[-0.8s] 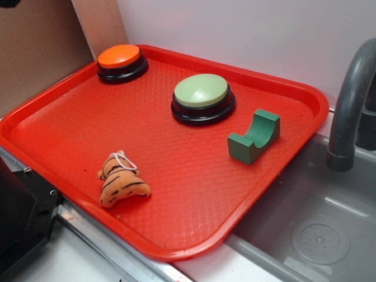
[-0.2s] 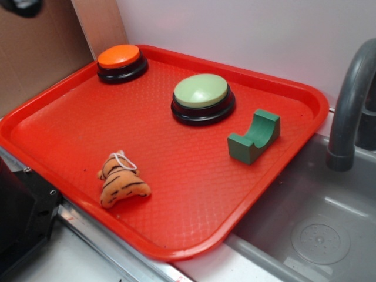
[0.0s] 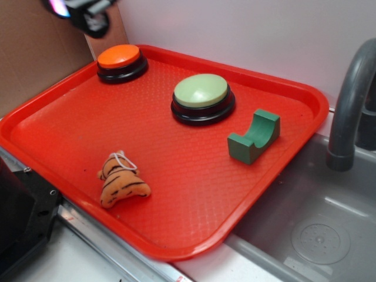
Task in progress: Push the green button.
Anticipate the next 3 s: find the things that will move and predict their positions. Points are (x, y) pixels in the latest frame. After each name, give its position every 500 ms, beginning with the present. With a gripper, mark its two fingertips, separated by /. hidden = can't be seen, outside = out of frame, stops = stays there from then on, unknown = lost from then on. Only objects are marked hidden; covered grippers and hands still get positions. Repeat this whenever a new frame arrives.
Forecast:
robot's right gripper: (74, 22)/(102, 35) (151, 67)/(173, 82) (173, 79)/(191, 97) (176, 83)/(192, 101) (164, 74)/(182, 92) (155, 53)/(175, 70) (147, 42)/(168, 59)

